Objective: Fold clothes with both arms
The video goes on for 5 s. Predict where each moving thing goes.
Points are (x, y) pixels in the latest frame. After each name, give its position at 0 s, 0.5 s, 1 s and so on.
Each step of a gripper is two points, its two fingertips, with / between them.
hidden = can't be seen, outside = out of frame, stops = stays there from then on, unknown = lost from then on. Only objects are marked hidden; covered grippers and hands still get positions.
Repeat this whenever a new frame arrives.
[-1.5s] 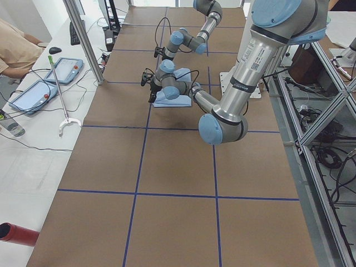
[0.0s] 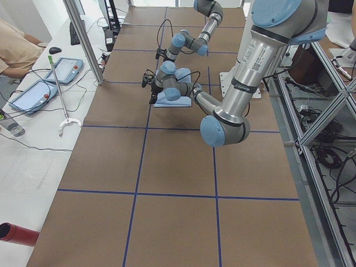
robot's left gripper: (151, 103)/(152, 92) (151, 103)/(152, 92) (151, 102)/(153, 91) (154, 101)/(156, 90) (153, 106)/(158, 95) (137, 139)/(149, 128) (144, 193)/(154, 175) (158, 209)/(164, 188) (157, 203)/(163, 183) (158, 199)/(164, 179) (157, 198)/(163, 178)
robot's right gripper: (162, 76)/(162, 75) (160, 74)/(160, 74) (157, 72)/(157, 71) (153, 67)/(154, 62) (154, 42)/(154, 35) (165, 14)/(163, 8) (183, 6)/(182, 1) (188, 7)/(188, 2) stops

